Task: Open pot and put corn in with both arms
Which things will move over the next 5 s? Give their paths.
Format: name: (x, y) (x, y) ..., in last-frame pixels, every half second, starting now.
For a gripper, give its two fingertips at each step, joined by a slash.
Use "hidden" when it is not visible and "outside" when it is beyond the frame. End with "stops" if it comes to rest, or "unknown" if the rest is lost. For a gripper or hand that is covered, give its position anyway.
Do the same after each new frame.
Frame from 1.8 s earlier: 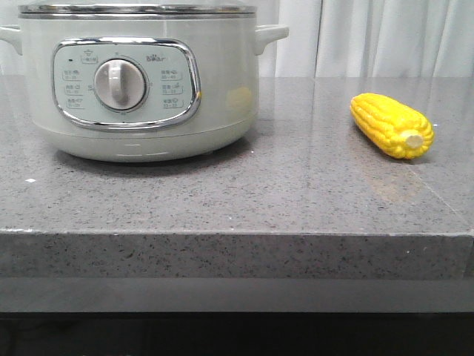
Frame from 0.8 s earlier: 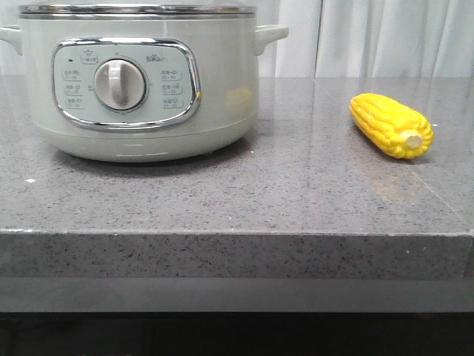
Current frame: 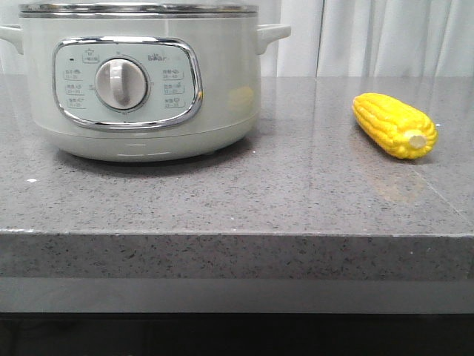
robot's right gripper: outside outside outside outside outside outside outside outside outside (432, 48)/outside (368, 110)/(410, 119)

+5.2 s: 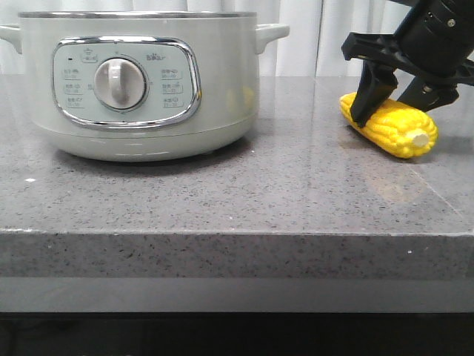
yellow corn cob: (390, 125) hidden (158, 12) hidden hidden hidden hidden hidden hidden hidden hidden
robot's right gripper: (373, 112)/(404, 119) outside outside/(200, 1) (164, 10)/(203, 21) outside outside outside outside stops

